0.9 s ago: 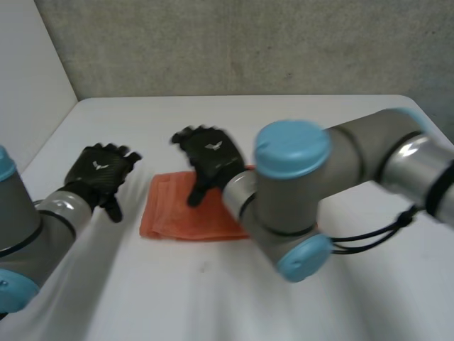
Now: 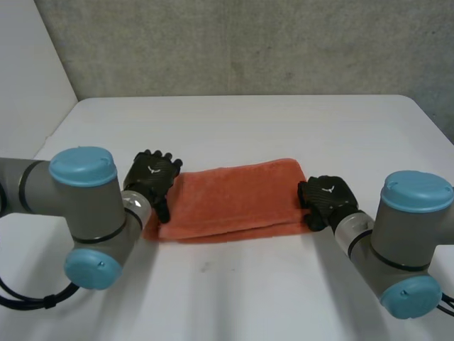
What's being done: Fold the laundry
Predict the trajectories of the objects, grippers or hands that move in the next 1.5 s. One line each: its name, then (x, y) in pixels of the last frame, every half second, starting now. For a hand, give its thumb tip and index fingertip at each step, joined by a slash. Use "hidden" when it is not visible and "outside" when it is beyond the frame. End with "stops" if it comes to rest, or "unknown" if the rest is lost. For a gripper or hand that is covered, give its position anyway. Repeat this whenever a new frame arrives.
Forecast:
orange towel: (231, 203) (208, 199) (206, 210) (207, 214)
left hand: (165, 220)/(179, 163) (133, 198)/(148, 133) (178, 190)/(191, 125) (177, 232)/(181, 172)
right hand: (306, 220)/(302, 201) (187, 215)/(172, 195) (231, 194)/(209, 129) (236, 211)/(217, 154)

